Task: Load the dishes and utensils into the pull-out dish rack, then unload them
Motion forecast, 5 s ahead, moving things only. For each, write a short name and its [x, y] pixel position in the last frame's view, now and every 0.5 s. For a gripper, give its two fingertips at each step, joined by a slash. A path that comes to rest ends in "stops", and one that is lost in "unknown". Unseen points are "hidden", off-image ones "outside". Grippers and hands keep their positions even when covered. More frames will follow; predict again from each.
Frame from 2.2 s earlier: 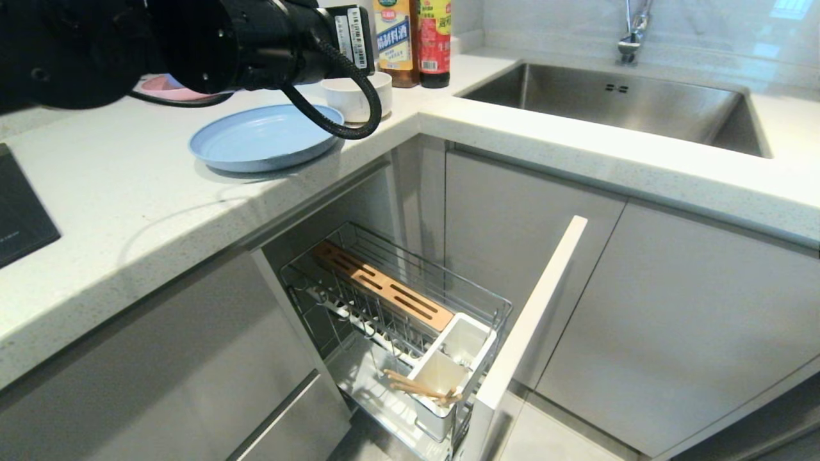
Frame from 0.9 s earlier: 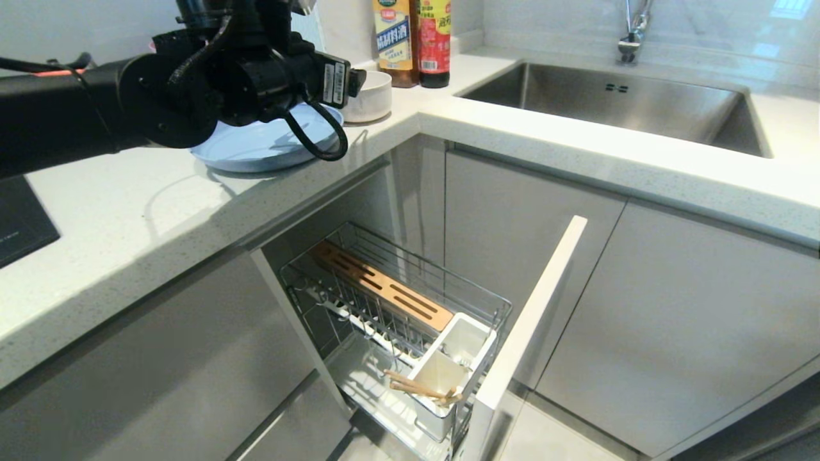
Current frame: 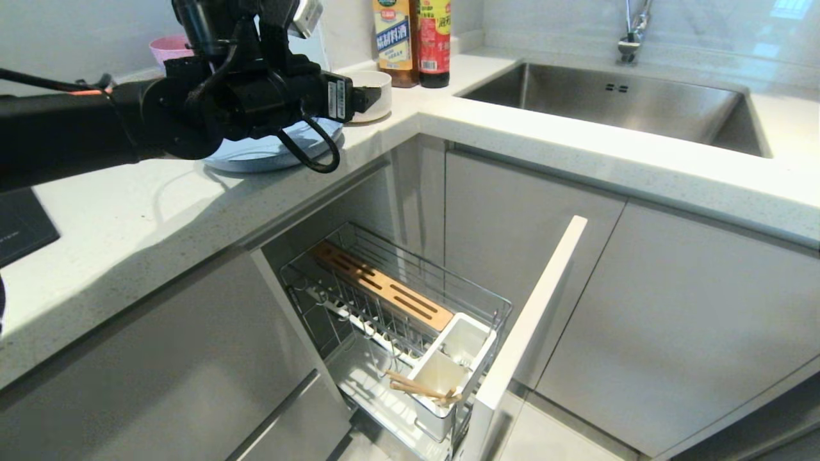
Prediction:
white bowl: [357, 97] [357, 97] [357, 96] [357, 87] [356, 81] [357, 81] [357, 81] [345, 82] [326, 90] [320, 93] [319, 93]
robot's left gripper: [325, 72]/[384, 92] [330, 76]/[388, 95] [340, 80]/[396, 100] [343, 86]/[398, 106] [345, 92]/[399, 113] [342, 92]/[397, 112] [339, 91]/[393, 110] [356, 97]/[367, 102] [359, 94]/[360, 95] [321, 70]/[325, 71] [261, 50]/[305, 49]

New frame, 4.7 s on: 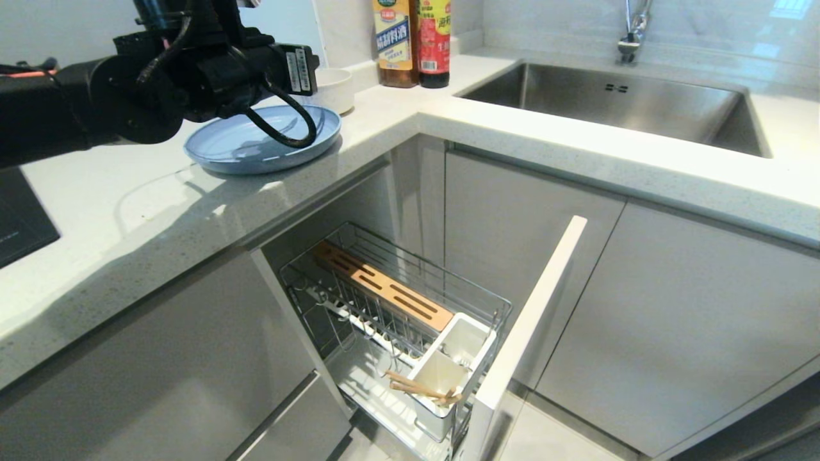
robot's left gripper: [293, 57]/[320, 61] [239, 49]/[293, 41] [242, 66]/[301, 55] [256, 77]/[315, 68] [260, 84]/[319, 76] [263, 87]/[321, 79] [263, 88]/[320, 81] [263, 90]/[321, 83] [266, 99]/[322, 92] [266, 98]/[322, 91] [282, 95]/[304, 93]

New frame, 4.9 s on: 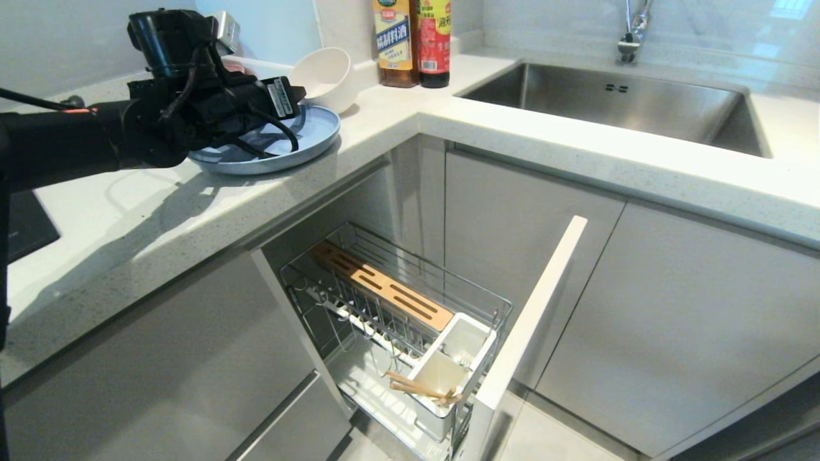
white bowl: [324, 82] [340, 89] [342, 95] [342, 95] [342, 95] [336, 81] [320, 49] [313, 34] stops
blue plate: [263, 140] [263, 140] [263, 140] [263, 140] [263, 140] [250, 130] [221, 109] [206, 98] stops
robot's left gripper: [279, 96]/[307, 92] [291, 91]/[291, 91] [273, 64]/[274, 63] [248, 14]/[249, 14] outside outside outside outside outside outside outside/[357, 12]

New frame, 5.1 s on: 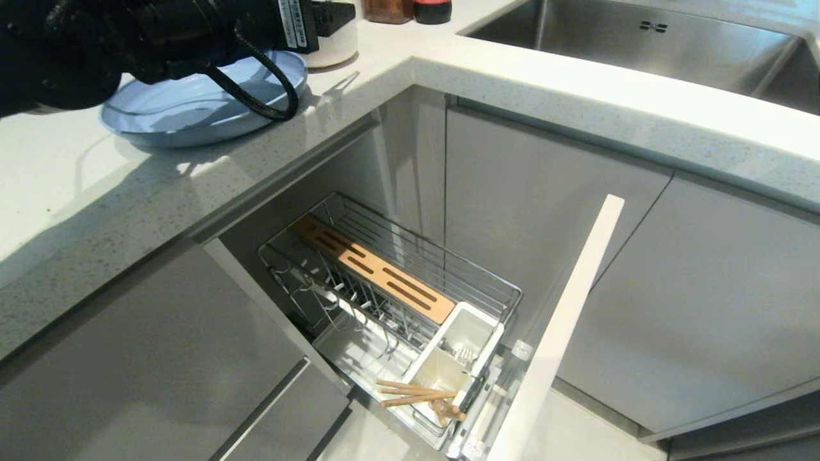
white bowl: [313, 33] [308, 31] [303, 28] [305, 24] [310, 20] [313, 17] [314, 17] [314, 17] [314, 17] [297, 14] [295, 14]
blue plate: [205, 97] [205, 97] [205, 97] [211, 93] [220, 85] stops
robot's left gripper: [295, 2]/[360, 15] [290, 7]/[359, 22] [296, 15]/[365, 31] [308, 26]/[374, 43] [314, 36]/[378, 53] [315, 40]/[379, 57] [315, 45]/[377, 62] [314, 48]/[376, 65] [315, 48]/[375, 65] [337, 54]/[352, 58] [343, 56]/[344, 56]

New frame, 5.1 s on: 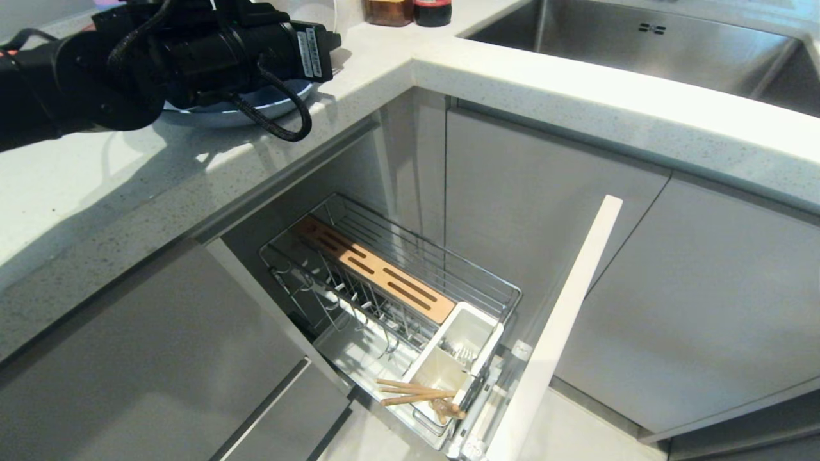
white bowl: [295, 14] hidden hidden hidden hidden [346, 1] [401, 29] [441, 108] [468, 183] [466, 216] [462, 225]
blue plate: [223, 83] [215, 87] [207, 92] stops
robot's left gripper: [343, 56]/[344, 56] [341, 53]/[343, 53] outside outside outside outside outside [452, 46]/[453, 44] [475, 134]/[475, 133] [471, 178]/[471, 177] [457, 185]/[457, 184]

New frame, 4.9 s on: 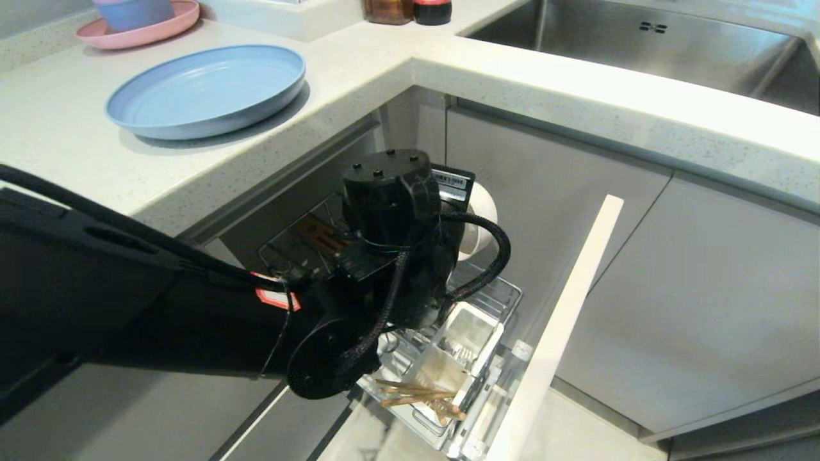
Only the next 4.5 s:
white bowl: [463, 222] [461, 234] [459, 246] [457, 257] [454, 262] stops
robot's left gripper: [460, 183]/[461, 182] [459, 203]/[459, 202] [459, 215]/[459, 214] [460, 225]/[461, 224] [455, 228]/[455, 228] [452, 246]/[455, 235] [440, 269]/[453, 229] [432, 274]/[453, 221] [435, 266]/[457, 226] [447, 192]/[448, 191]

